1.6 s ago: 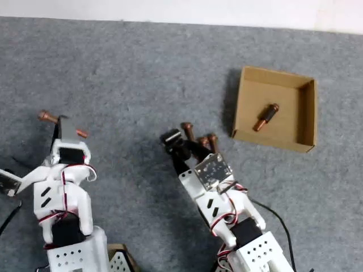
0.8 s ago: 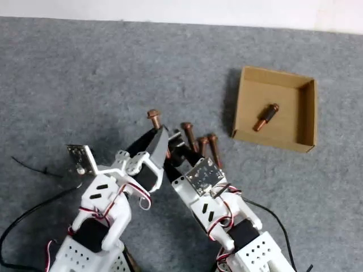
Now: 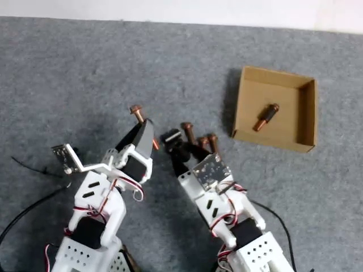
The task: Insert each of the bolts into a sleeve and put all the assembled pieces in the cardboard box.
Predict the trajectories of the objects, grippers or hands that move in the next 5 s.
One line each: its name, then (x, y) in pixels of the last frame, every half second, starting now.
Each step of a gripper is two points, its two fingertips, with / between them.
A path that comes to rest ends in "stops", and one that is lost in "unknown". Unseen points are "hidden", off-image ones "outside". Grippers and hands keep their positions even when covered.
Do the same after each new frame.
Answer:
copper bolt: (145, 128) (142, 141) (140, 158) (143, 175) (143, 175) (143, 175) (143, 175) (143, 175) (143, 175) (142, 174) (138, 172)
black sleeve: (181, 154) (181, 153) (181, 153) (183, 152) (186, 151) stops
left gripper: (148, 118)/(141, 122) (133, 128)/(129, 130) (121, 135)/(119, 137) (126, 144)/(121, 145) (138, 165)/(127, 160) (146, 174)/(130, 168) (146, 177)/(129, 169) (148, 178)/(130, 168) (150, 174)/(133, 165) (153, 168)/(138, 162) (148, 165)/(140, 160)
right gripper: (172, 152)/(184, 144) (172, 152)/(184, 143) (172, 151)/(184, 143) (174, 151)/(186, 142) (177, 149)/(189, 141) stops

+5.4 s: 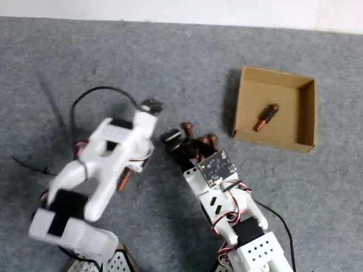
copper bolt: (129, 171) hidden (116, 136) (128, 135) (132, 120) (149, 128) (158, 135) (162, 140) (165, 145) (167, 149) (167, 149)
black sleeve: (188, 150) (188, 150) (188, 150) (182, 153) (170, 162) (174, 159) stops
left gripper: (138, 163)/(130, 159) (125, 155)/(117, 153) (124, 124)/(113, 122) (128, 122)/(120, 125) (127, 108)/(119, 114) (145, 115)/(137, 121) (155, 120)/(147, 125) (159, 126)/(151, 130) (163, 131)/(154, 136) (166, 135)/(157, 140) (166, 135)/(157, 140)
right gripper: (179, 148)/(191, 140) (179, 148)/(191, 140) (179, 148)/(191, 140) (173, 152)/(185, 144) (161, 161)/(172, 153) (165, 158)/(177, 151) stops

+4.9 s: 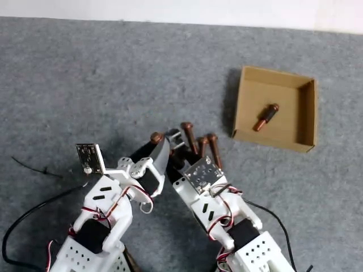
copper bolt: (167, 149) (167, 149) (181, 146) (196, 144) (210, 141) (223, 138) (256, 118) (269, 111) (267, 118) hidden (269, 120)
black sleeve: (175, 159) (175, 159) (186, 152) (197, 145) (209, 139) (222, 136) hidden hidden hidden hidden (271, 115)
copper bolt with black sleeve: (267, 117) (267, 117) (267, 117) (267, 117) (267, 117) (267, 117) (267, 117) (267, 117) (255, 118) (249, 119) (250, 119)
left gripper: (166, 135)/(157, 140) (166, 135)/(157, 140) (142, 123)/(130, 134) (119, 111)/(102, 129) (104, 104)/(85, 124) stops
right gripper: (167, 158)/(179, 150) (167, 158)/(179, 150) (177, 150)/(190, 143) (188, 143)/(200, 136) (200, 136)/(213, 131) (214, 132)/(229, 129) (251, 112)/(263, 113) (265, 106)/(276, 108) (262, 112)/(276, 114) (257, 111)/(273, 113) (217, 119)/(232, 116)

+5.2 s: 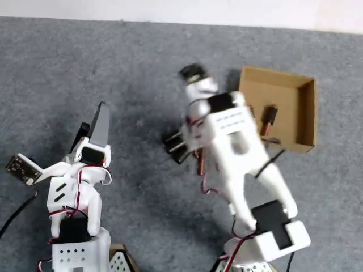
black sleeve: (181, 155) hidden hidden hidden hidden hidden hidden hidden hidden (187, 147) (187, 143)
right gripper: (192, 126)/(207, 120) (167, 152)/(179, 143) (172, 159)/(183, 146) (176, 162)/(183, 147) (176, 162)/(183, 147) (179, 161)/(183, 148) (179, 160)/(184, 150) (181, 155)/(191, 148) (183, 152)/(193, 147) (181, 149)/(193, 146) (182, 146)/(193, 142)

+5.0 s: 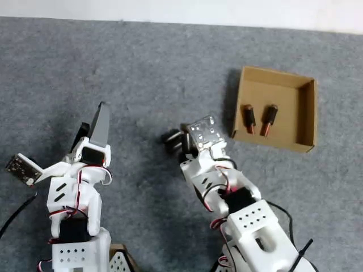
black sleeve: (187, 143) (193, 140) (195, 139) (195, 139) (195, 139) (195, 139) (195, 139) (195, 139) (181, 158) hidden hidden
right gripper: (182, 146)/(193, 142) (187, 142)/(199, 139) (189, 142)/(201, 139) (189, 142)/(201, 139) (189, 142)/(201, 139) (189, 142)/(201, 139) (189, 142)/(201, 139) (189, 142)/(201, 139) (175, 165)/(186, 160) (172, 184)/(181, 176) (174, 184)/(182, 176)

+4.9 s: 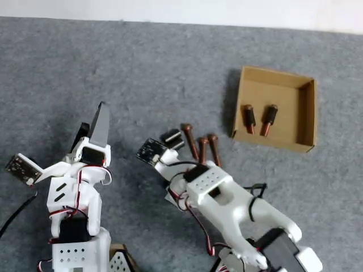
right gripper: (174, 185)/(181, 176) (174, 184)/(182, 174) (173, 183)/(180, 173) (171, 182)/(179, 171) (170, 181)/(179, 169) (172, 183)/(181, 171) (172, 183)/(182, 170) (170, 181)/(181, 168) (167, 175)/(178, 162) (165, 169)/(177, 156) (164, 164)/(177, 152)

